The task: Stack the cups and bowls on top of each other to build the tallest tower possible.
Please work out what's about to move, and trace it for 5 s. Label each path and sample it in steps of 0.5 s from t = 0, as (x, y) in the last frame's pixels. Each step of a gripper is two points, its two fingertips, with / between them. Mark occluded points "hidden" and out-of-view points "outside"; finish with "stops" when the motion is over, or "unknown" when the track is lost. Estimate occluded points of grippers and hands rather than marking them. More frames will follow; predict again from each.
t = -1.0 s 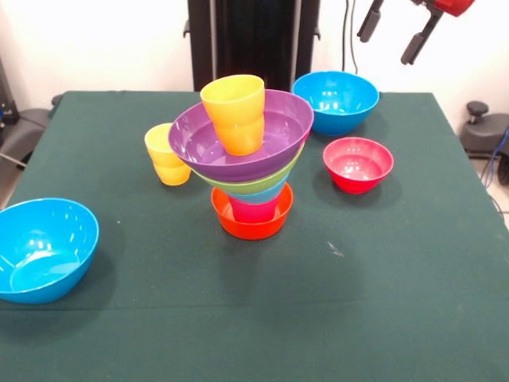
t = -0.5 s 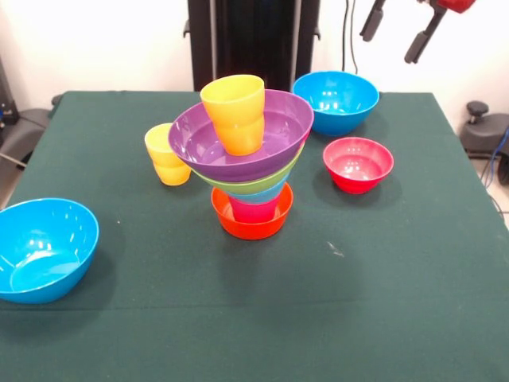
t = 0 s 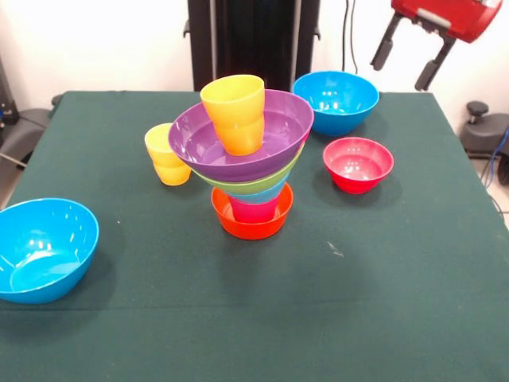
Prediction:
gripper: (416, 87)/(384, 72) (419, 130)/(387, 117) (394, 185)/(366, 171) (384, 206)/(359, 193) (397, 198)/(370, 184) (401, 191)/(373, 176) (401, 191)/(373, 177) (403, 191)/(376, 176) (400, 186)/(374, 171) (394, 179)/(370, 165) (386, 181)/(362, 167)

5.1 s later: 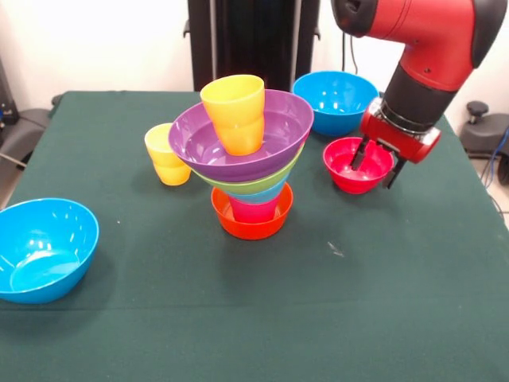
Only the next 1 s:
gripper: (384, 183)/(361, 169) (379, 193)/(357, 179) (378, 190)/(356, 177)

